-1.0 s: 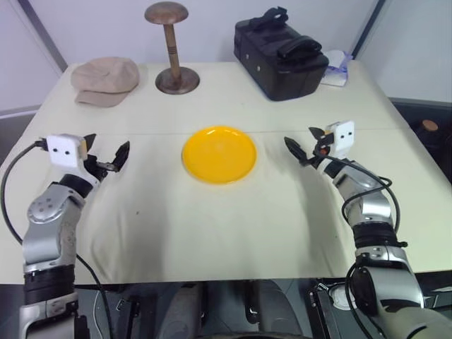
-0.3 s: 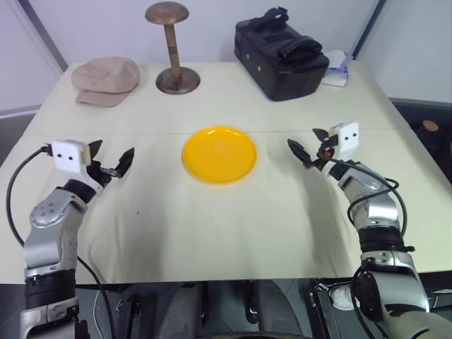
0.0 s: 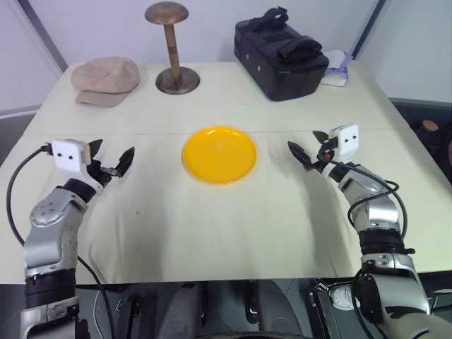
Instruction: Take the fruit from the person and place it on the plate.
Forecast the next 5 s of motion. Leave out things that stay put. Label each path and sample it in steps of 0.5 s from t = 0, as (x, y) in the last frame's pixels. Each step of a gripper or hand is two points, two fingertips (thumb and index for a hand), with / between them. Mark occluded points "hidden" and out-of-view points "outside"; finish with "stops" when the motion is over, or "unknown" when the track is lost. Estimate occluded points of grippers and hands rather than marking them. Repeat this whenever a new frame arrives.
yellow and red mango: hidden hidden (344, 79) (312, 84) (314, 86) (317, 90) (323, 91) (306, 94) (261, 115) (233, 137) (228, 146)
left gripper: (103, 139)/(134, 146) (104, 140)/(135, 147) (109, 139)/(139, 147) (120, 135)/(148, 146) (165, 117)/(184, 143) (174, 116)/(191, 140) (173, 119)/(190, 143) (167, 124)/(185, 147) (154, 138)/(175, 158) (131, 145)/(157, 161) (105, 141)/(136, 152)
right gripper: (287, 141)/(312, 131) (287, 142)/(313, 132) (288, 143)/(313, 133) (289, 143)/(314, 133) (296, 139)/(323, 129) (312, 110)/(344, 102) (301, 95)/(332, 85) (282, 103)/(311, 95) (243, 126)/(267, 114) (229, 137)/(251, 122) (252, 122)/(276, 105)
human hand: outside outside (351, 63)/(319, 73) (319, 63)/(286, 78) (322, 64)/(288, 81) (326, 67)/(291, 85) (333, 69)/(295, 88) (337, 74)/(314, 92) (375, 101)/(380, 119) (425, 122)/(437, 148) (425, 122)/(435, 149)

